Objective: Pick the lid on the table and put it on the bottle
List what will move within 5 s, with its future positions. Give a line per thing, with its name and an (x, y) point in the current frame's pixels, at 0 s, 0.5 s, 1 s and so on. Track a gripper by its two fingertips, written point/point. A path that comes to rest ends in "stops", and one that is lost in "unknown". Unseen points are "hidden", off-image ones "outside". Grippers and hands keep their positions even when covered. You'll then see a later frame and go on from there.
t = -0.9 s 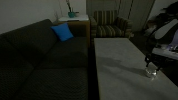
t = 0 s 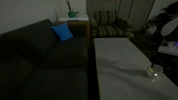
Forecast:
round silver lid: (158, 68) (155, 67) (152, 68) (152, 69) (155, 70) (155, 69) (152, 68) stops
gripper: (164, 70)/(152, 67) (160, 69)/(149, 66) (157, 71)/(147, 67) (157, 71)/(147, 67) (160, 72)/(150, 68) (160, 72)/(150, 68) (157, 70)/(147, 67) (156, 70)/(146, 66) (157, 70)/(148, 66) (157, 71)/(147, 67) (156, 71)/(146, 68)

